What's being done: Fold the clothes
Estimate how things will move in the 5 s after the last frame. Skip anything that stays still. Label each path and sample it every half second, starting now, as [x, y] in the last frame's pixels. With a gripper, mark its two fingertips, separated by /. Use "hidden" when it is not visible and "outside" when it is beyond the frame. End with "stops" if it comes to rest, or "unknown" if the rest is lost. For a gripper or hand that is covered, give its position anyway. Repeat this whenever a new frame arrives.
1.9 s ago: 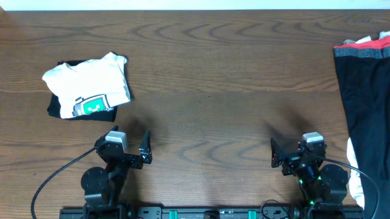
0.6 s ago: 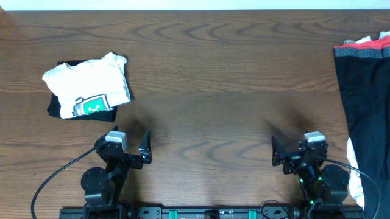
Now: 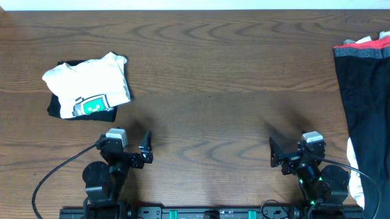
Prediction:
robot's left gripper: [121, 129]/[150, 132] [113, 116]/[143, 113] [111, 90]/[141, 84] [117, 105]/[146, 99] [118, 112]/[147, 105] stops
robot's right gripper: [270, 138]/[300, 131] [278, 114]/[309, 111] [259, 80]/[280, 76] [290, 48]/[320, 55] [323, 49]/[346, 59] [325, 55]/[343, 64] [336, 62]/[344, 66] [335, 63]/[335, 63] [332, 57]/[343, 61] [334, 64]/[334, 64] [327, 59]/[337, 63]

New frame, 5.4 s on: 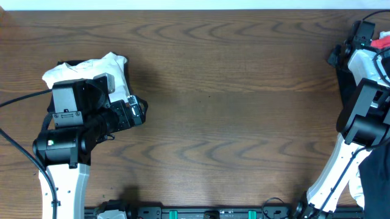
black leggings with red waistband: [370, 120] [370, 120] [370, 120] [370, 120] [368, 118] [350, 114] [302, 113] [263, 121] [236, 133] stops
robot's left gripper: [118, 112]/[146, 105] [118, 112]/[146, 105] [118, 112]/[146, 105] [118, 112]/[146, 105] [118, 112]/[146, 105] [118, 112]/[146, 104] [108, 107]/[138, 99] [81, 106]/[115, 95] [69, 105]/[105, 93] [105, 94]/[135, 89] [164, 70]/[179, 73]
robot's right gripper: [341, 61]/[343, 63] [330, 43]/[330, 43] [318, 37]/[331, 42] [333, 59]/[346, 64] [339, 62]/[339, 62] [286, 41]/[286, 41] [205, 68]/[205, 68] [157, 117]/[157, 117] [141, 157]/[147, 142] [193, 92]/[205, 87] [241, 66]/[255, 67]

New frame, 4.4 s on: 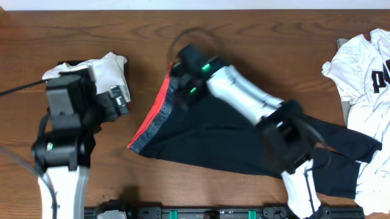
black leggings with red waistband: [236, 133] [234, 131] [232, 130] [230, 129] [218, 125] [210, 122] [210, 122] [210, 121] [212, 119] [215, 117] [216, 117]
robot's left gripper: [90, 99]/[124, 91] [157, 74]/[174, 77] [164, 71]/[179, 75] [168, 73]/[178, 75] [148, 71]/[149, 71] [132, 71]/[132, 71] [130, 73]/[134, 73] stops
robot's right gripper: [180, 102]/[192, 95] [237, 67]/[251, 69] [245, 71]/[259, 73] [245, 72]/[259, 73] [250, 74]/[267, 75] [278, 87]/[297, 91] [280, 110]/[299, 113] [289, 121]/[292, 121] [300, 96]/[300, 96] [311, 77]/[320, 77] [303, 95]/[317, 95]

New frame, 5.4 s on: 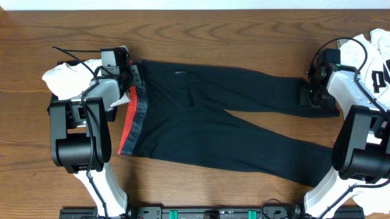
robot's left gripper: [129, 75]/[135, 73] [129, 75]/[136, 73] [127, 74]/[138, 71] [111, 65]/[131, 60] [99, 116]/[128, 107] [115, 163]/[137, 145] [122, 156]/[129, 150] [110, 154]/[110, 154] [107, 153]/[109, 152] stops
robot's right gripper: [303, 105]/[316, 107] [321, 95]/[321, 95] [322, 77]/[346, 81] [298, 89]/[317, 95] [304, 86]/[326, 96] [301, 99]/[324, 113] [302, 100]/[325, 114] [296, 117]/[318, 131] [293, 143]/[317, 159] [322, 143]/[345, 167] [318, 163]/[336, 188]

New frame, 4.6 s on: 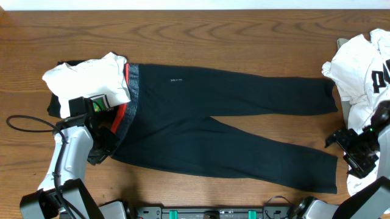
robot's left gripper: [107, 153]/[109, 151] [106, 153]/[109, 150] [106, 153]/[110, 149] [106, 154]/[110, 150] [106, 155]/[110, 150] [105, 154]/[111, 149] [106, 156]/[112, 151] [106, 156]/[114, 150] [106, 156]/[114, 148] stops
robot's right gripper: [327, 148]/[348, 172] [320, 166]/[337, 192] [323, 174]/[332, 192] [327, 180]/[330, 186] [317, 176]/[328, 195] [320, 184]/[322, 187] [325, 174]/[325, 174] [318, 163]/[325, 176] [335, 178]/[341, 192] [336, 183]/[343, 197] [336, 184]/[342, 197]

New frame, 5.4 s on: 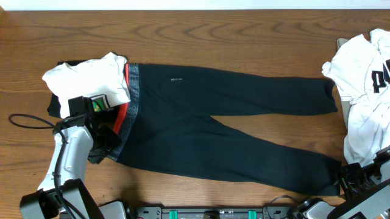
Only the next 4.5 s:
black leggings with red waistband: [213, 125] [213, 125] [213, 124] [213, 123] [213, 123] [213, 122] [217, 102] [218, 98] [222, 98] [228, 99]
robot's left gripper: [104, 155]/[115, 145] [104, 155]/[115, 145] [110, 163]/[121, 152] [119, 164]/[129, 153] [125, 164]/[126, 163] [119, 153]/[119, 153] [109, 115]/[109, 114] [128, 94]/[128, 94] [119, 96]/[119, 95] [113, 95]/[113, 94]
robot's right gripper: [336, 186]/[341, 196] [337, 187]/[337, 187] [339, 171]/[339, 171] [338, 167]/[338, 167] [337, 163]/[337, 163] [336, 148]/[336, 148] [357, 102]/[357, 102] [349, 91]/[349, 91] [353, 100]/[353, 100] [365, 104]/[365, 104]

